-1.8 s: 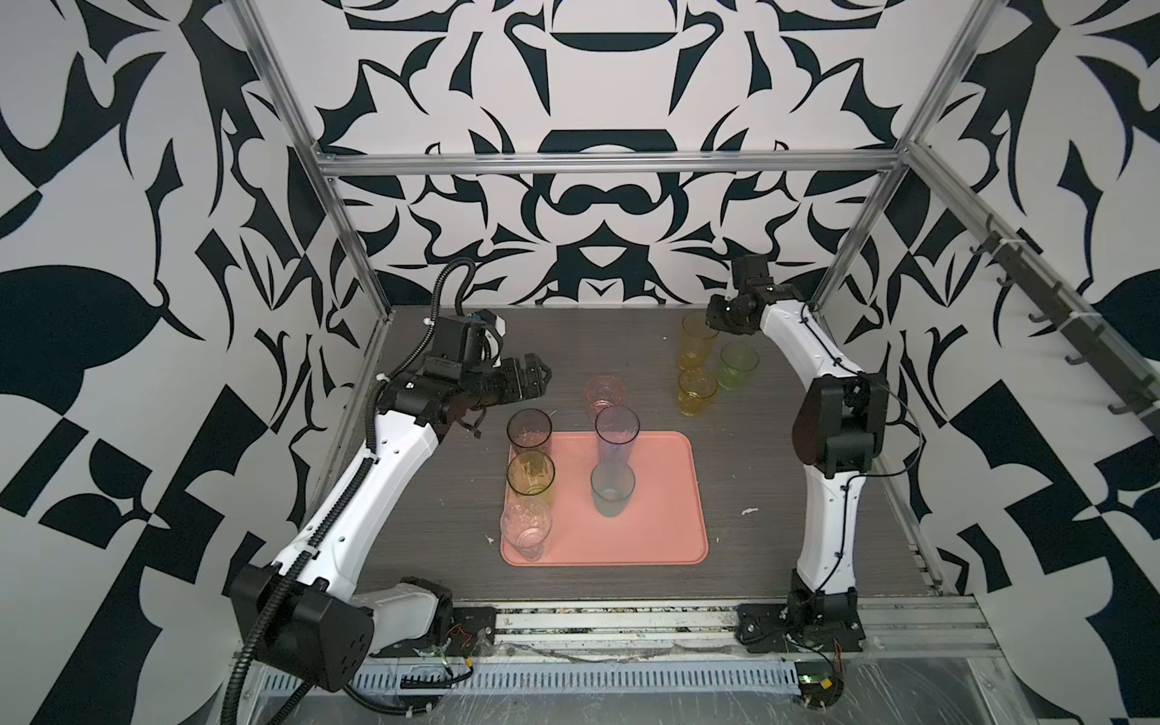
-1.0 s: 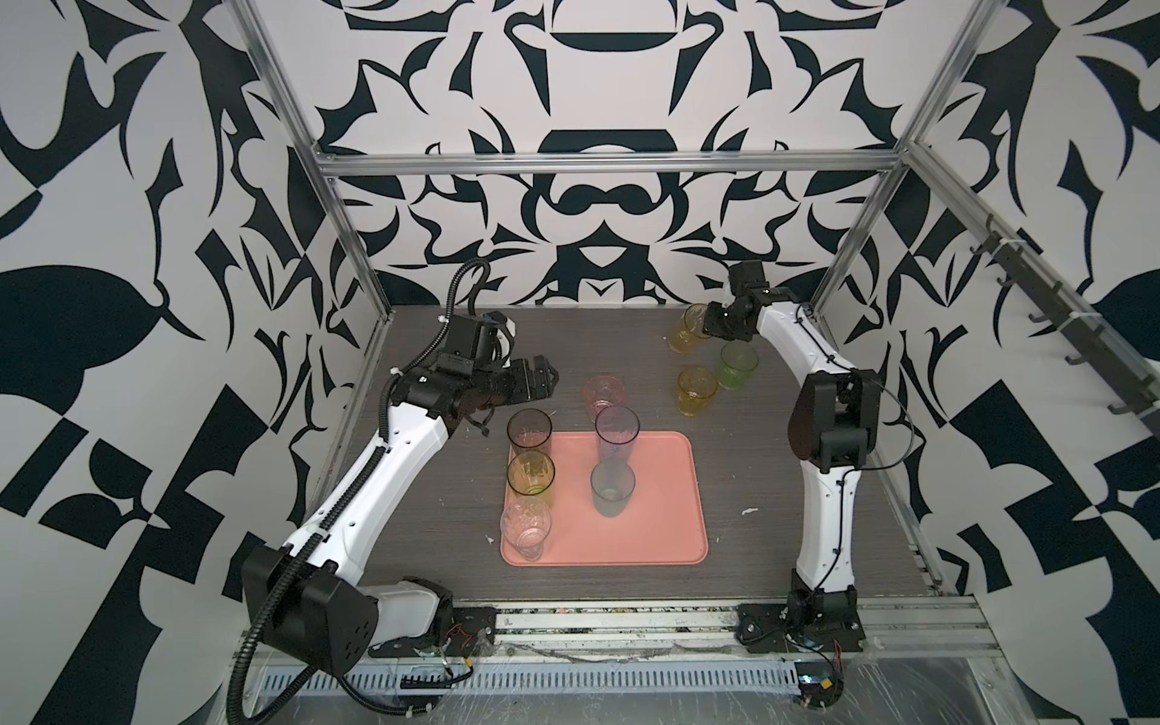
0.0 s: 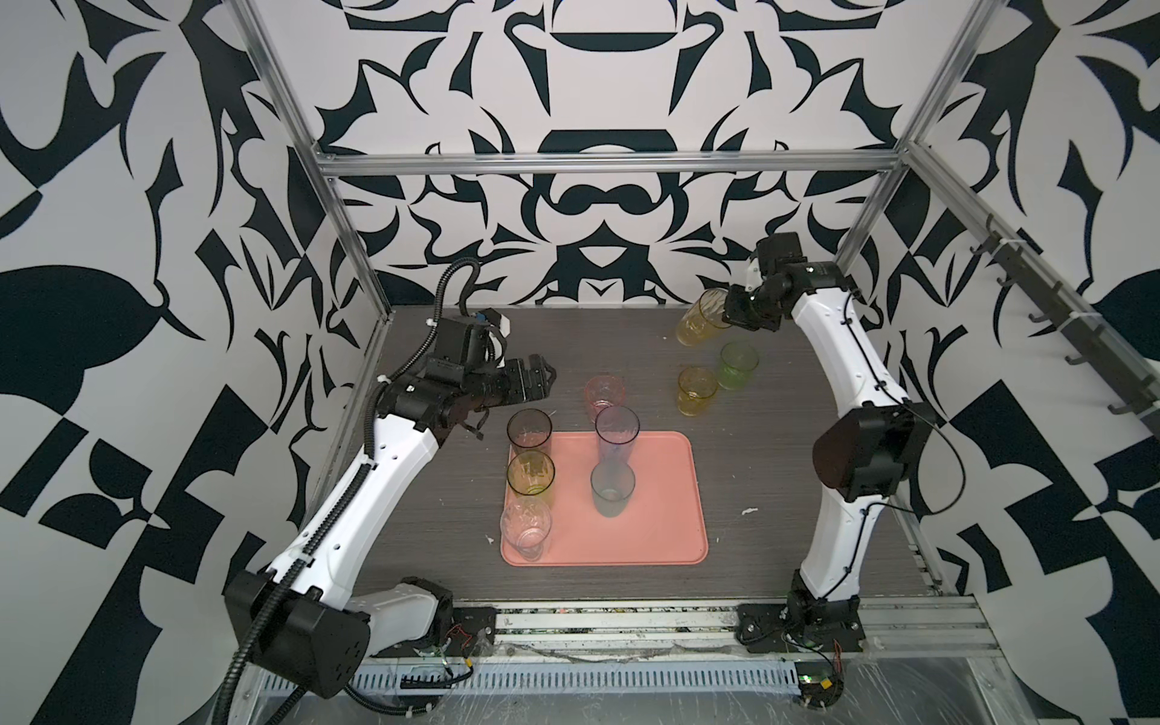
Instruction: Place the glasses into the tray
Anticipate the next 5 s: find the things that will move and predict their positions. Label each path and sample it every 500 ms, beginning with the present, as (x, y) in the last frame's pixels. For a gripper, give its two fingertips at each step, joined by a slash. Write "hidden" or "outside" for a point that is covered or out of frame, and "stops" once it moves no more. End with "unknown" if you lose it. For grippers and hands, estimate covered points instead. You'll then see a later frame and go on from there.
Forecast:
tall amber glass: (703, 317) (702, 366) (700, 415) (704, 459) (699, 489) (675, 506) (652, 522) (634, 530) (624, 533) stops
robot's left gripper: (510, 382)/(555, 374) (501, 389)/(547, 382) (495, 406)/(541, 399) (495, 426)/(541, 418) stops
robot's right gripper: (726, 319)/(728, 319) (721, 346)/(723, 346) (717, 408)/(718, 408) (734, 465)/(735, 465) (724, 491)/(726, 491) (698, 506)/(699, 505) (673, 517)/(675, 517) (653, 524)/(655, 523) (645, 528)/(647, 527) (638, 529)/(649, 526) (632, 528)/(649, 523)

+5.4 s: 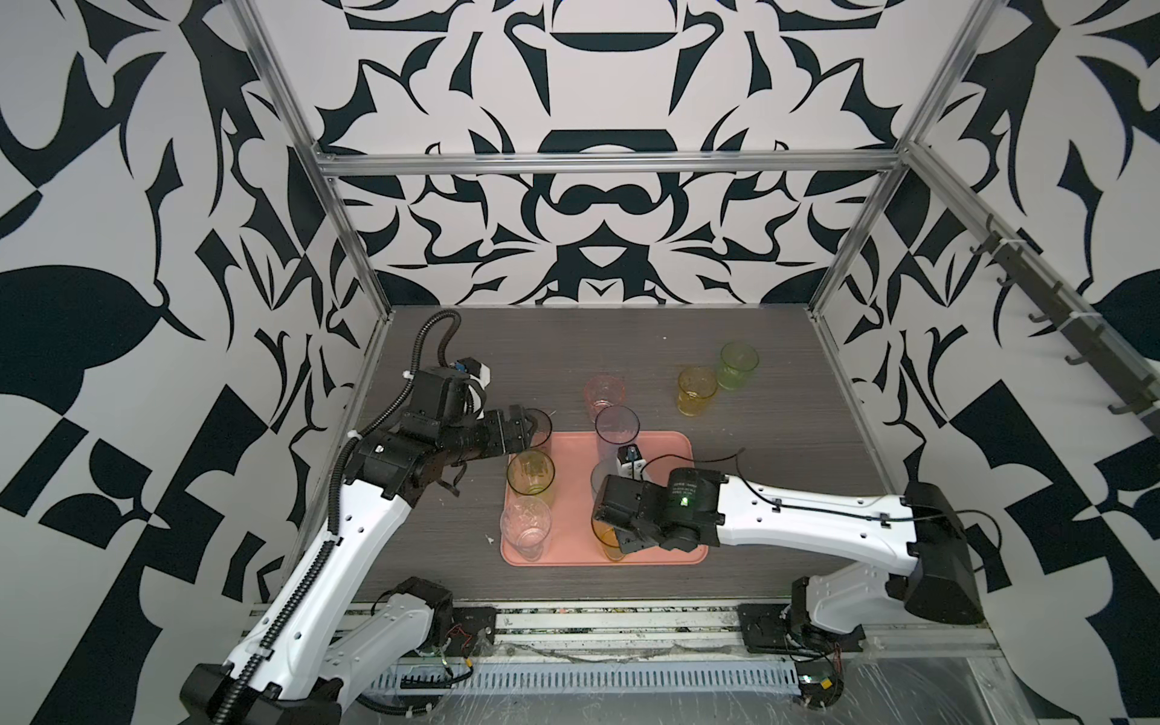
robot's left gripper: (490, 432)/(536, 424) (489, 433)/(536, 425) (486, 431)/(534, 423) (482, 423)/(531, 415) (476, 417)/(527, 411) stops
robot's right gripper: (627, 525)/(641, 522) (623, 520)/(646, 512) (636, 470)/(660, 461) (671, 409)/(694, 403) (655, 368)/(676, 362) (634, 355)/(653, 351) (618, 372)/(638, 369) (611, 382)/(634, 379) (608, 382)/(628, 379) (609, 385)/(623, 383) (612, 390)/(620, 389)

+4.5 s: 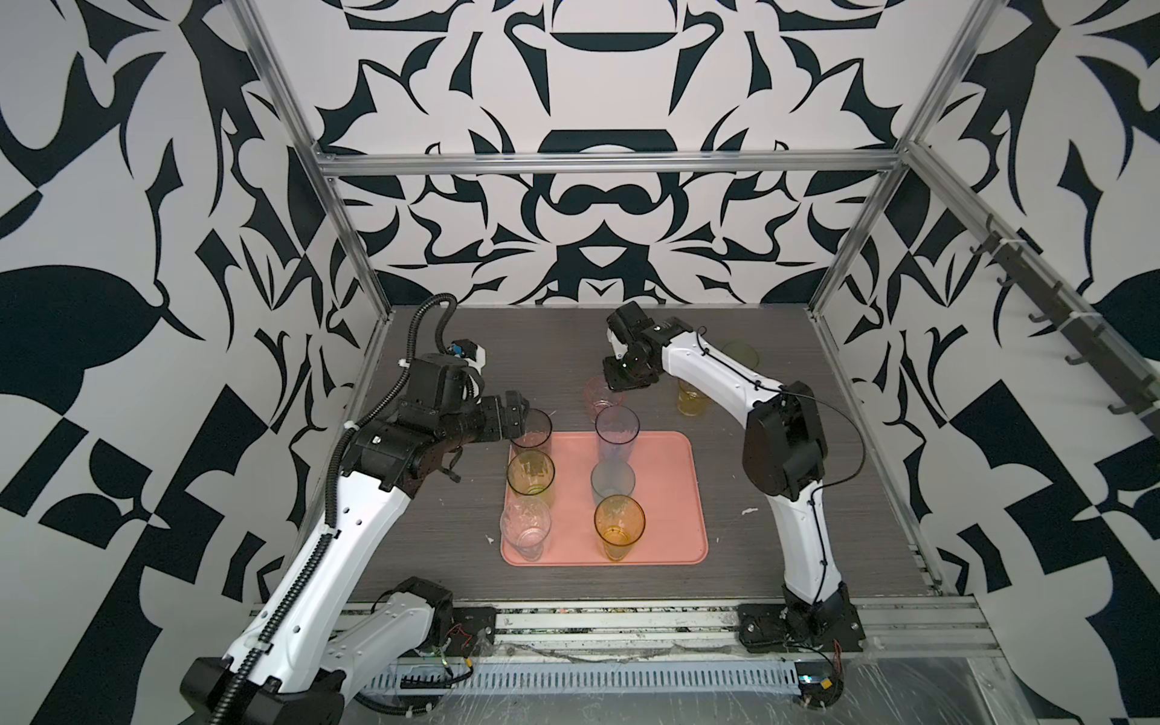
small pink glass: (602, 395) (599, 394) (596, 393) (605, 385) (622, 371) (647, 373) (670, 403) (674, 423) (676, 434) stops
robot's right gripper: (609, 385)/(623, 383) (612, 390)/(620, 389) (617, 390)/(618, 390) (627, 381)/(628, 380) (643, 364)/(645, 364) (672, 368)/(673, 367) (698, 402)/(699, 402) (699, 432)/(700, 431) (696, 434)/(697, 433) (695, 439)/(696, 439) (685, 441)/(698, 440)

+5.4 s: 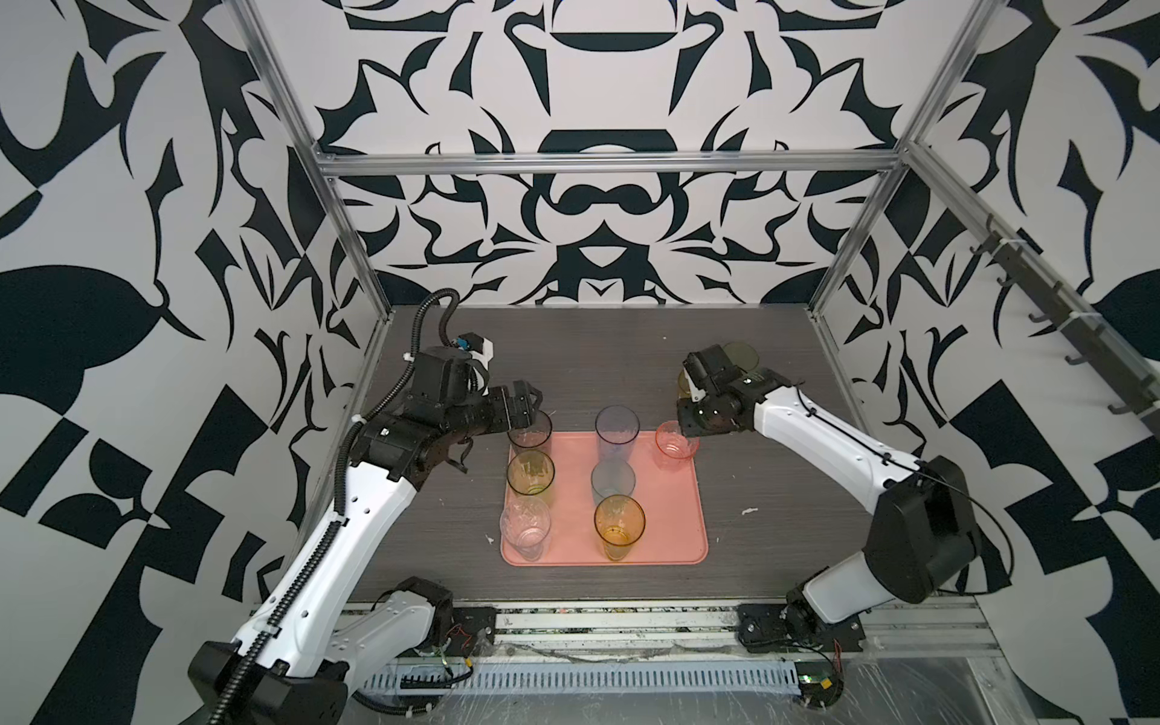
short amber glass: (696, 390) (696, 390) (696, 390) (696, 390) (695, 395) (695, 396) (705, 389) (729, 389) (750, 422) (746, 468) (730, 498)
robot's right gripper: (683, 423)/(701, 422) (697, 389)/(718, 388) (709, 378)/(737, 380) (705, 387)/(731, 390) (703, 398)/(719, 401) (707, 401)/(709, 401) (715, 399)/(718, 400) (743, 393)/(746, 393) (770, 427)/(774, 427) (766, 470)/(769, 469) (747, 503)/(750, 503)

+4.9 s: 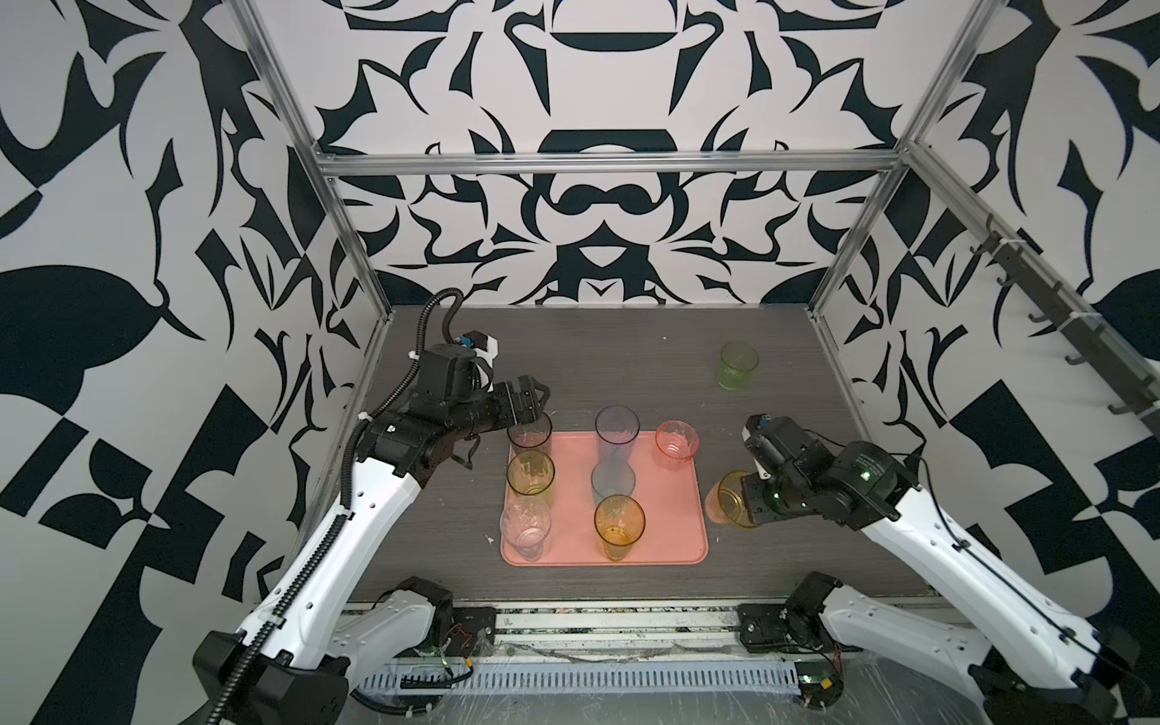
short amber glass: (734, 498) (716, 497) (698, 496) (684, 495) (683, 493) (684, 488) stops
robot's right gripper: (752, 499)/(755, 498) (726, 506)/(729, 506) (704, 499)/(707, 499) (694, 497)/(697, 497) (696, 497)/(698, 496) (701, 491)/(704, 491) (692, 488)/(695, 488) (688, 489)/(695, 488) (688, 481)/(702, 479) (707, 434)/(721, 433) (732, 378)/(747, 380)

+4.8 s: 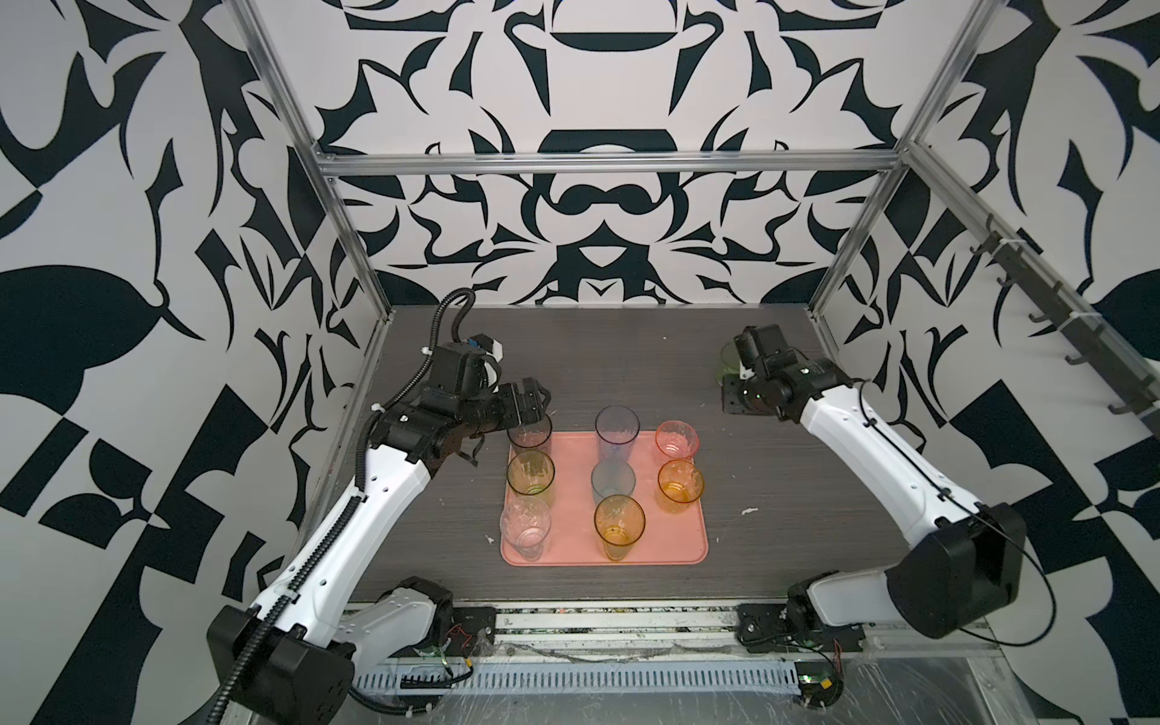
green glass: (736, 364) (736, 364) (736, 364) (736, 364) (736, 364) (735, 365) (734, 368) (743, 380) (752, 392) (749, 418) (729, 468)
robot's left gripper: (505, 407)/(550, 396) (507, 393)/(552, 384) (509, 382)/(555, 374) (513, 382)/(558, 375) (514, 381)/(559, 373) (514, 381)/(559, 373) (512, 378)/(558, 371) (510, 383)/(555, 376) (501, 395)/(547, 387) stops
robot's right gripper: (730, 397)/(744, 398) (733, 362)/(751, 366) (739, 357)/(758, 362) (739, 360)/(758, 365) (742, 365)/(759, 370) (744, 367)/(754, 370) (748, 370)/(750, 370) (760, 372)/(762, 373) (780, 388)/(782, 388) (781, 419)/(783, 419) (752, 468)/(754, 468)

